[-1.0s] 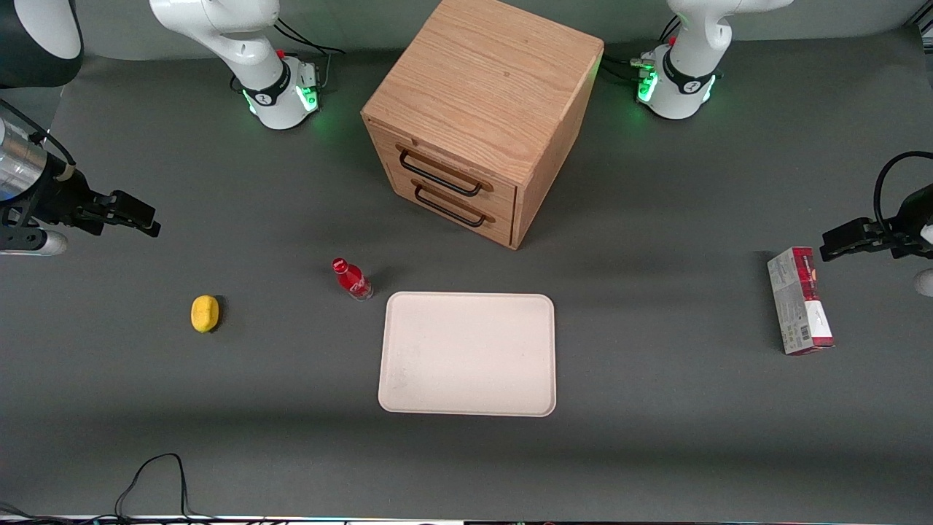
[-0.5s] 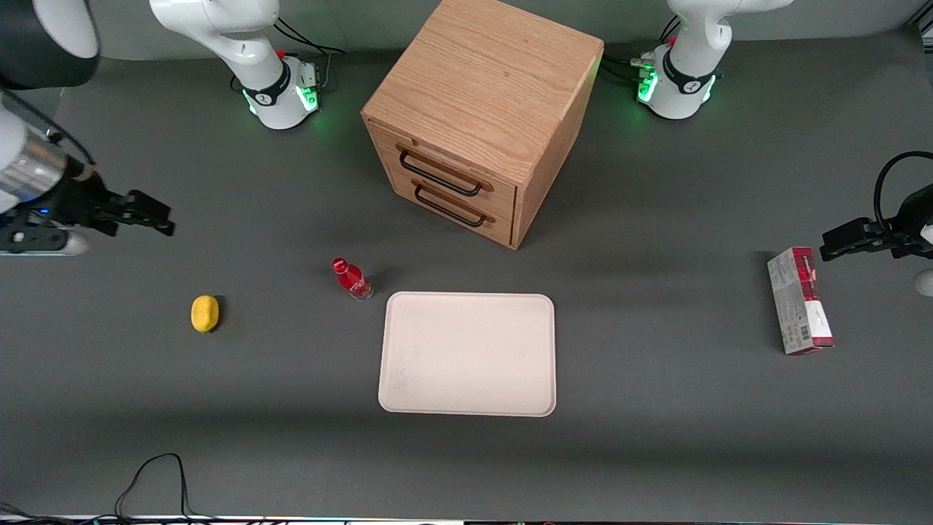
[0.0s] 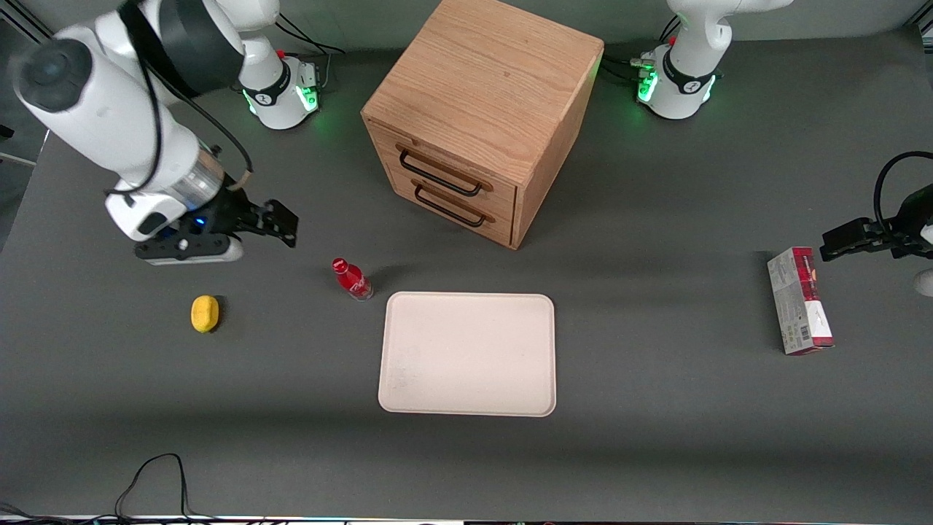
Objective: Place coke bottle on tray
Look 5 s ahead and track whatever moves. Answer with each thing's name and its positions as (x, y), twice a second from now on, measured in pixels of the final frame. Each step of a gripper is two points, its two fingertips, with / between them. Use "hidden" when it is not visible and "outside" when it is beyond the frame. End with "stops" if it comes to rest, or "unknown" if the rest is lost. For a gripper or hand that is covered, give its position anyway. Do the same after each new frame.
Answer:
red coke bottle: (351, 279) (351, 279) (351, 279) (341, 283) (319, 291) (296, 300) (309, 322) (349, 362) (385, 383) (390, 382) (394, 381)
gripper: (240, 246)/(291, 242) (307, 279)/(349, 277) (325, 280)/(365, 278) (338, 277)/(360, 276) (333, 282)/(349, 281) (269, 292)/(288, 293) (269, 316)/(289, 316) (320, 363)/(340, 362) (366, 382)/(384, 380) (377, 378)/(395, 375) (356, 382)/(402, 374)

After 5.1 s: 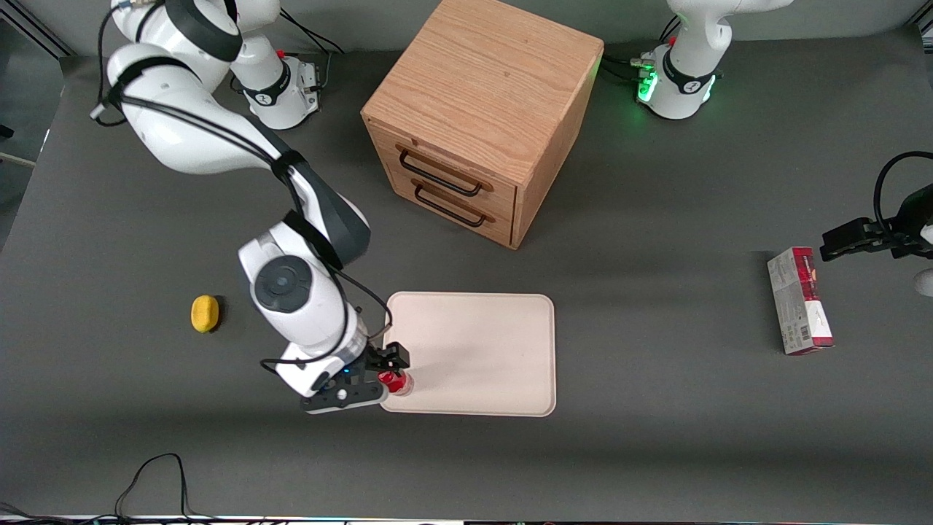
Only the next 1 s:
gripper: (352, 381)/(399, 373) (218, 331)/(269, 327) (127, 257)/(179, 260)

